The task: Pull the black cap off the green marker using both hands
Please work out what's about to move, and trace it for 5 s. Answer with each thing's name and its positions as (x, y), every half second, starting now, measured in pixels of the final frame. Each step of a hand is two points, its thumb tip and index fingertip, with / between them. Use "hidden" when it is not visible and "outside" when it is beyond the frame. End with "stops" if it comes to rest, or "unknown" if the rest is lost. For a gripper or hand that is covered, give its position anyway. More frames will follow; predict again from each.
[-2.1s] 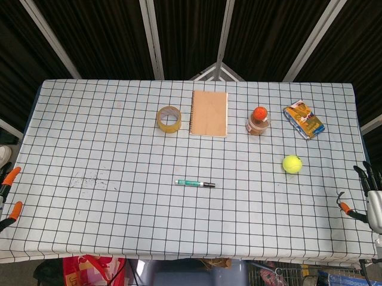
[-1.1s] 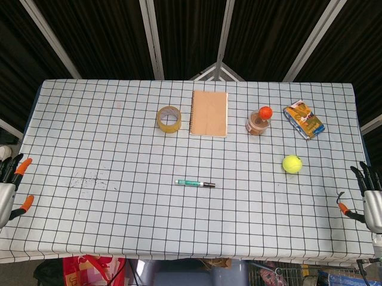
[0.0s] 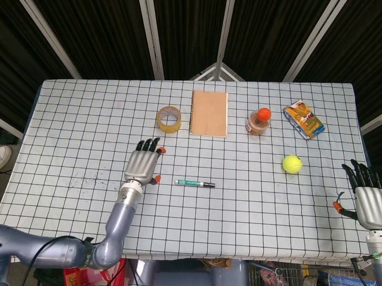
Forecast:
green marker: (192, 184) (192, 184) (192, 184) (192, 184) (191, 184) (189, 185) (188, 185) (188, 180) (195, 176) (208, 175) (213, 176)
black marker cap: (209, 185) (209, 185) (209, 185) (209, 185) (208, 186) (206, 188) (205, 188) (205, 183) (214, 179) (227, 178) (232, 179)
left robot hand: (159, 177)/(164, 151) (178, 182)/(181, 165) (182, 185)/(186, 169) (189, 187)/(193, 175) (190, 188)/(194, 179) (189, 189)/(192, 181) (187, 189)/(190, 180) (186, 184)/(189, 176) (193, 181)/(197, 171) (205, 181)/(210, 171) (210, 182)/(215, 171)
right robot hand: (335, 203)/(343, 166) (335, 203)/(343, 166) (335, 203)/(343, 166) (335, 203)/(343, 166) (337, 204)/(345, 167) (339, 207)/(348, 171) (337, 207)/(345, 171) (324, 201)/(329, 164) (294, 195)/(296, 159) (263, 193)/(262, 163) (241, 190)/(242, 167)

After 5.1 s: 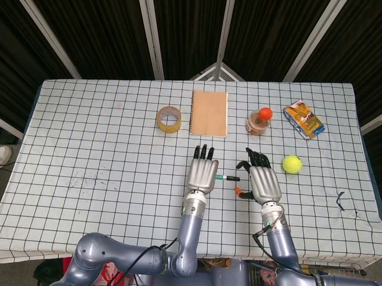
green marker: (214, 176) (214, 176) (214, 176) (214, 177) (215, 177) (207, 174) (180, 167) (154, 168) (156, 170) stops
black marker cap: (233, 179) (233, 179) (233, 179) (233, 180) (234, 181) (239, 180) (247, 180) (249, 180) (244, 170) (242, 166) (242, 166)
left robot hand: (211, 182)/(215, 171) (211, 182)/(215, 171) (211, 182)/(215, 171) (211, 182)/(215, 171) (212, 182)/(216, 172) (205, 179)/(207, 169) (178, 172)/(179, 163) (151, 173)/(153, 164) (156, 178)/(161, 151) (132, 174)/(138, 140) (75, 180)/(75, 143)
right robot hand: (236, 189)/(238, 167) (233, 184)/(235, 170) (234, 185)/(235, 172) (233, 185)/(234, 176) (234, 184)/(235, 177) (238, 184)/(240, 177) (247, 184)/(248, 177) (248, 183)/(250, 177) (254, 183)/(259, 159) (269, 181)/(275, 152) (283, 186)/(284, 156)

